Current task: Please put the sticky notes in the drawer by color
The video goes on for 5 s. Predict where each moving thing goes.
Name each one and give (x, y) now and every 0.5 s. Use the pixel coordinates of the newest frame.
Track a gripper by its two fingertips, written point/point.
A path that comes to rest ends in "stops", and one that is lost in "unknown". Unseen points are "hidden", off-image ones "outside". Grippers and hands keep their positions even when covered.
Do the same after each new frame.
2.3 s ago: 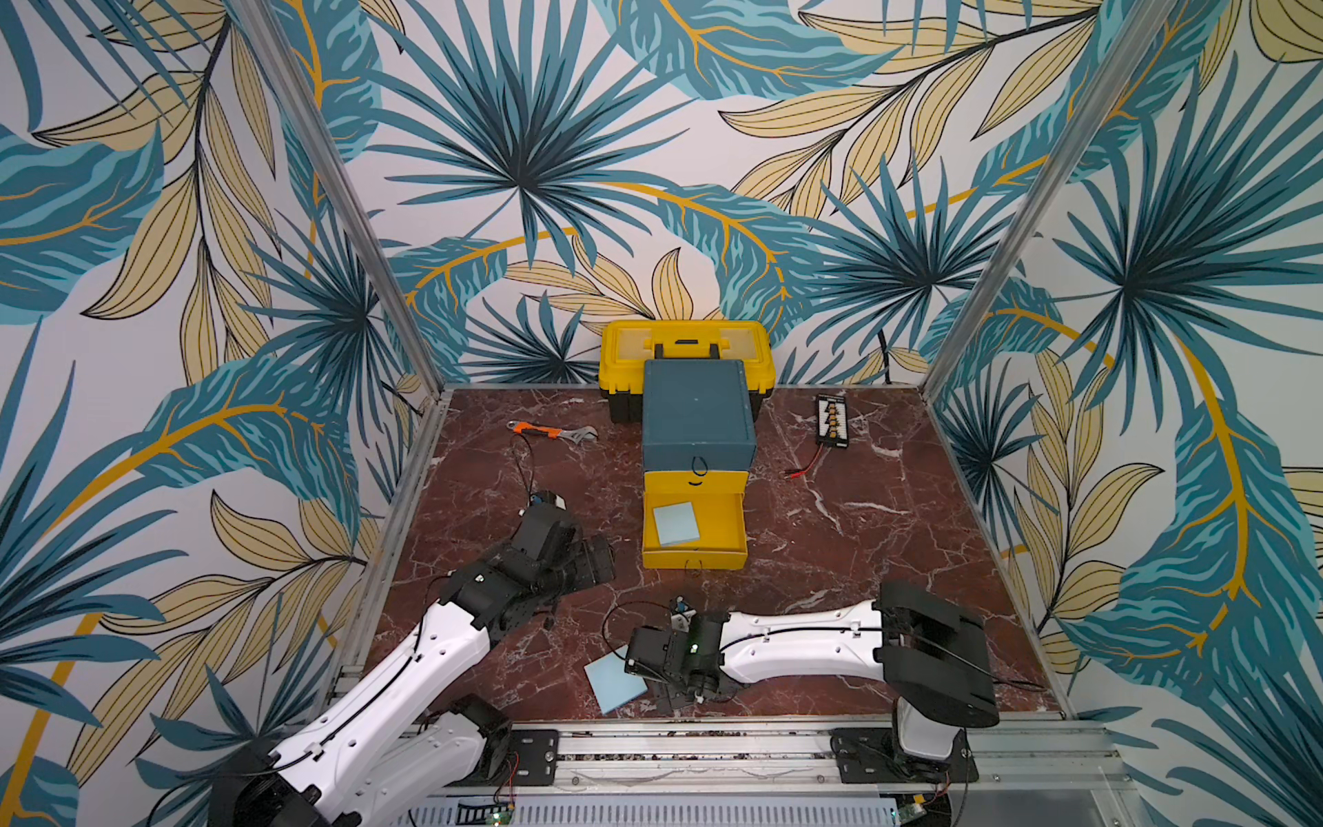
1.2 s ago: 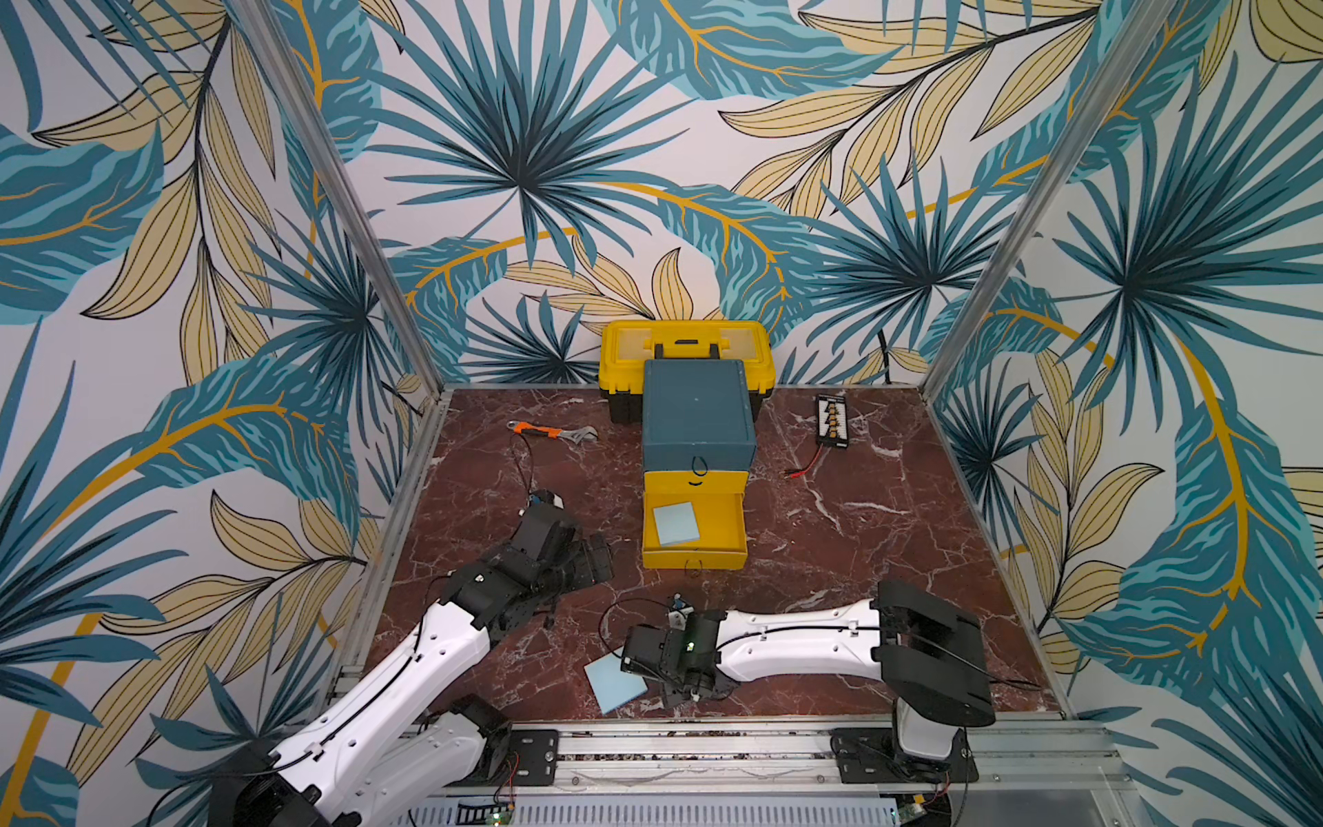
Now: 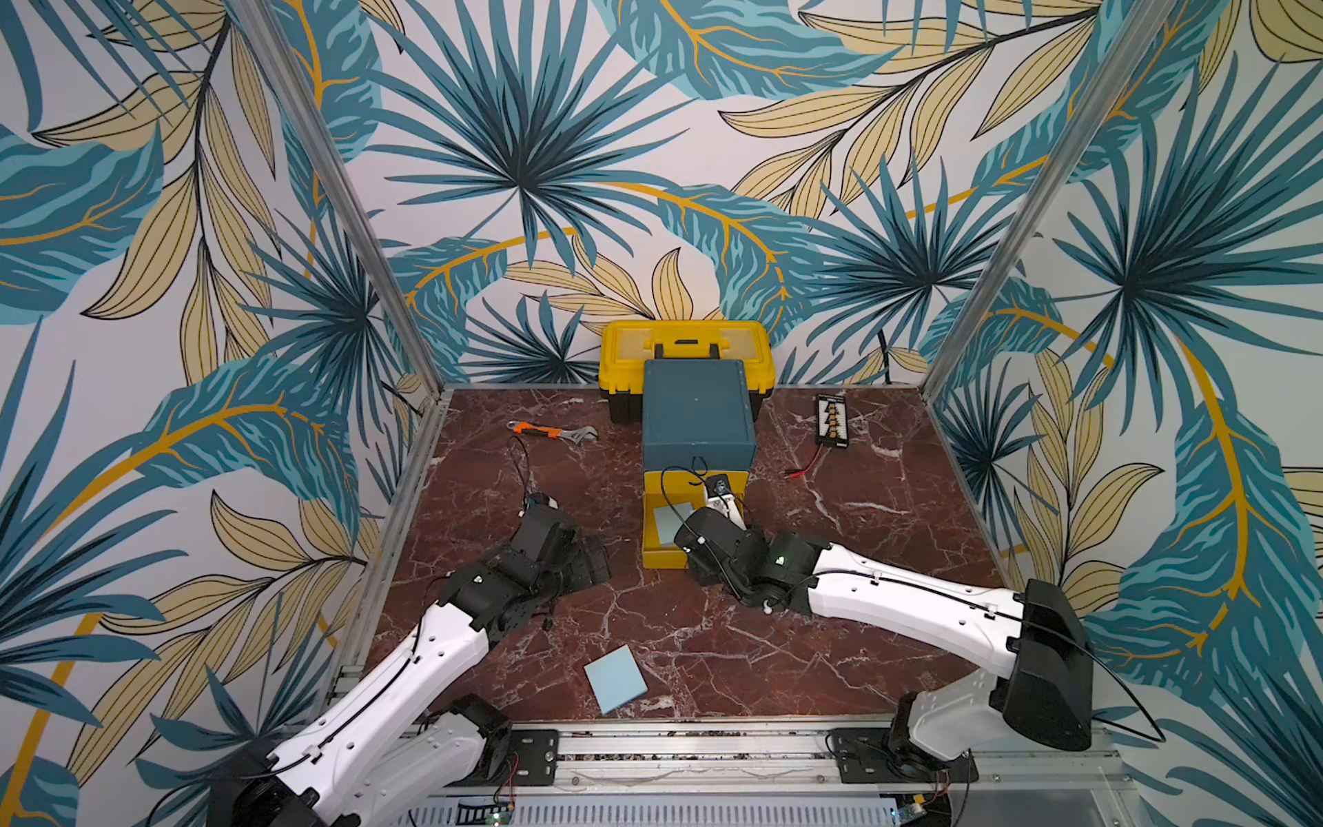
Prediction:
robot's left gripper: (554, 571)/(605, 553) (552, 569)/(604, 552) (552, 568)/(604, 550) (552, 563)/(604, 545) (553, 563)/(605, 546) (554, 563)/(606, 546) (558, 564)/(609, 547) (560, 570)/(608, 549) (539, 576)/(582, 546) stops
robot's right gripper: (695, 544)/(735, 533) (691, 533)/(730, 525) (697, 536)/(735, 530) (700, 533)/(737, 528) (693, 531)/(738, 523) (693, 512)/(740, 506) (705, 534)/(752, 523) (679, 615)/(725, 593) (615, 679)/(664, 646) (595, 703)/(641, 666) (589, 707)/(635, 669)

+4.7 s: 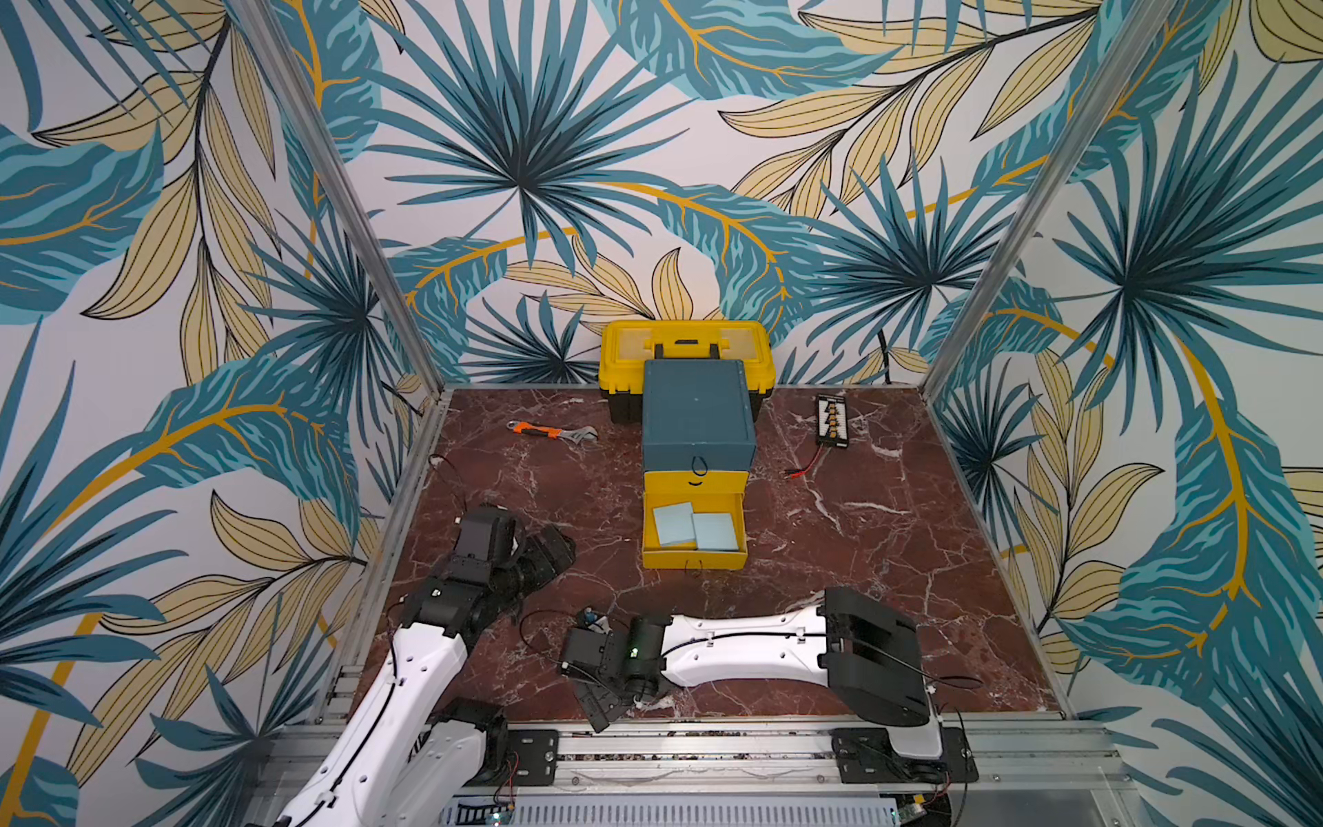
robot's right gripper: (594, 708)/(640, 670) (588, 705)/(634, 668) (596, 698)/(642, 664) (594, 696)/(636, 665) (604, 685)/(640, 659) (626, 610)/(664, 584) (666, 542)/(707, 525) (682, 532)/(722, 520) (689, 522)/(728, 514) (683, 527)/(722, 519) (677, 521)/(725, 513)

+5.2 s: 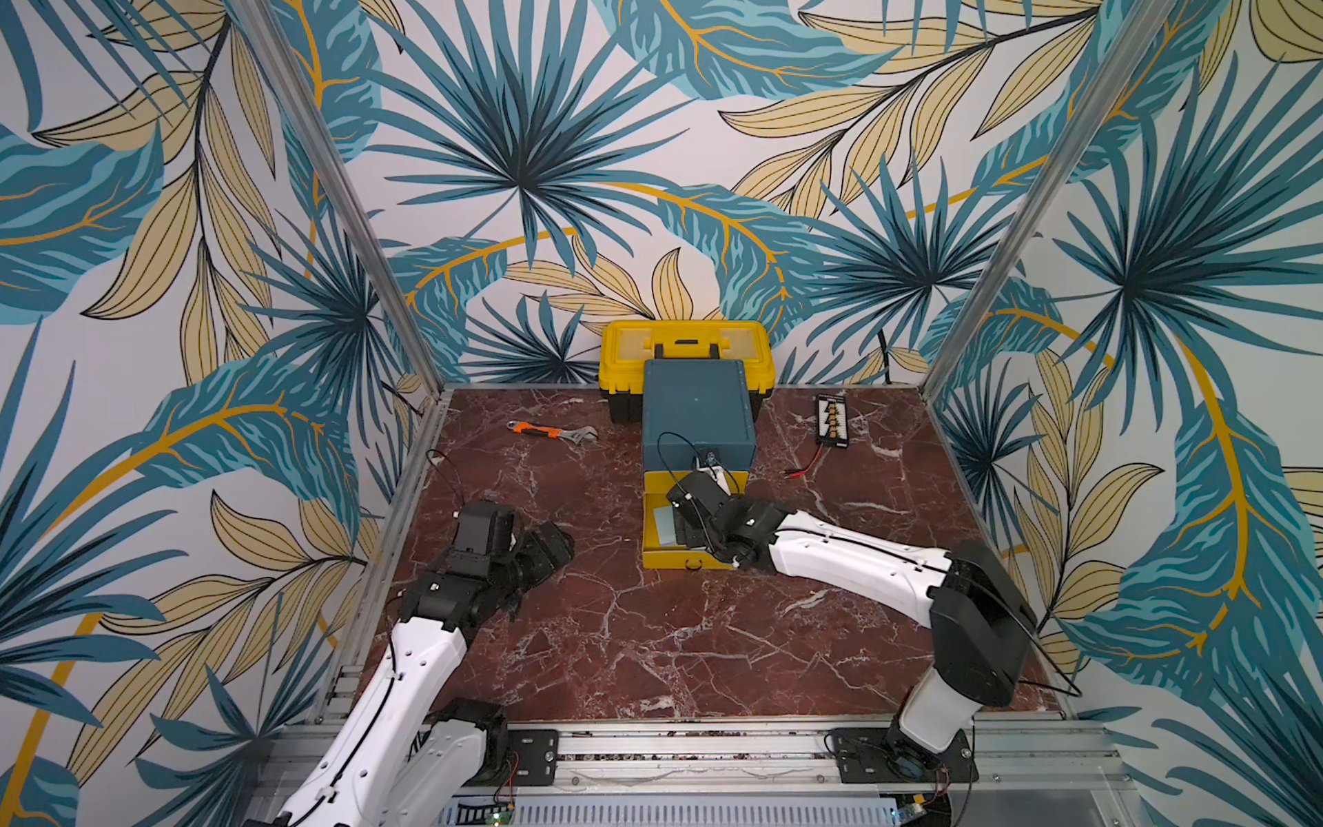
light blue sticky note pad: hidden hidden (711, 531) (711, 530) (711, 522) (712, 510) (713, 499) hidden hidden hidden hidden
yellow drawer: (695, 533) (695, 533) (695, 533) (695, 532) (695, 525) (695, 515) (695, 505) (695, 497) stops
robot's left gripper: (531, 575)/(571, 541) (537, 567)/(578, 535) (550, 559)/(591, 529) stops
robot's right gripper: (685, 513)/(729, 505) (744, 541)/(745, 541) (734, 578)/(734, 577) (720, 571)/(721, 571) (705, 549)/(705, 549) (693, 531)/(693, 531) (683, 519)/(683, 519) (686, 507)/(686, 506) (685, 500)/(685, 499) stops

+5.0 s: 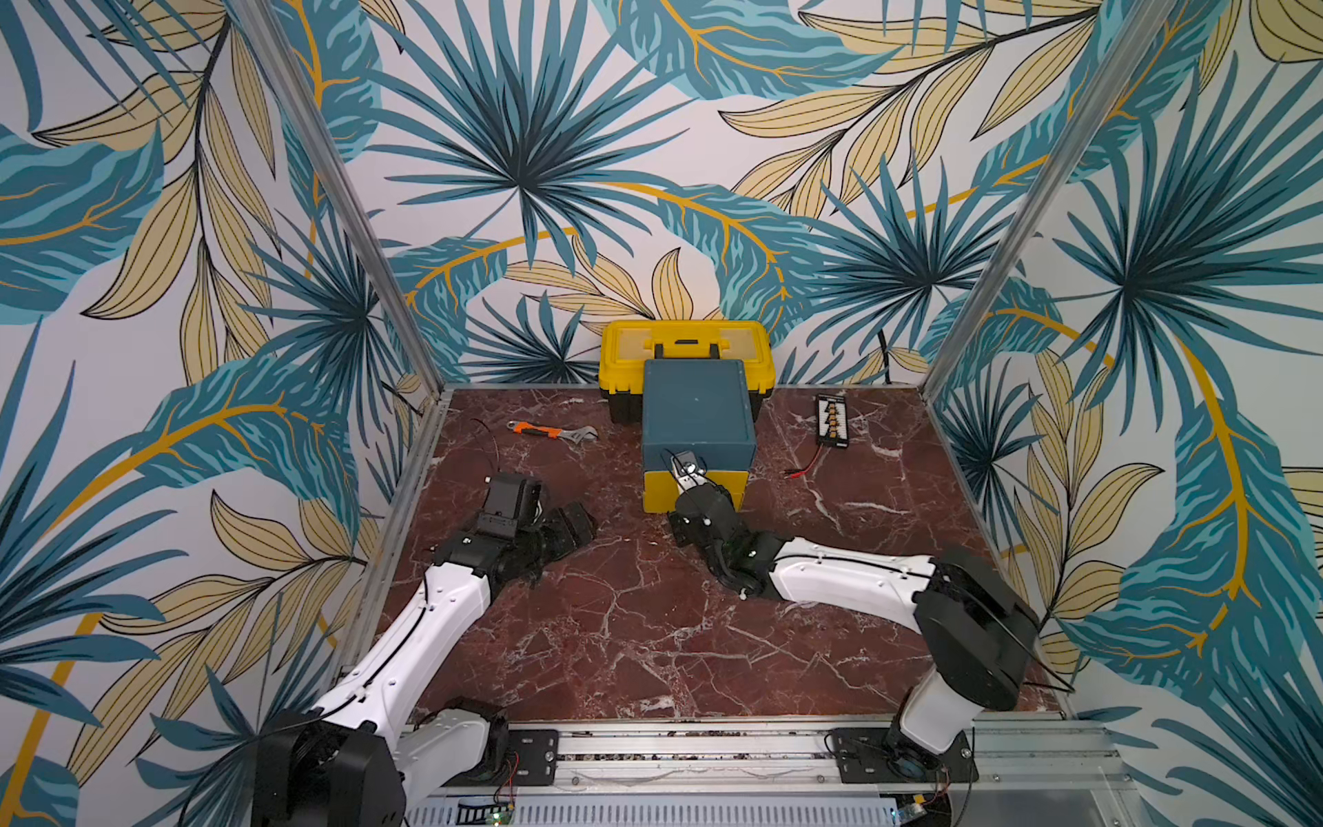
robot's left gripper: (554, 551)/(596, 524) (554, 522)/(599, 503) (518, 500)/(568, 488) (492, 501)/(542, 495) (495, 491)/(544, 490) stops
robot's right gripper: (687, 489)/(687, 489) (728, 481)/(781, 472) (840, 480)/(894, 494) (844, 478)/(896, 492) (849, 496)/(903, 505) (827, 496)/(878, 498) stops

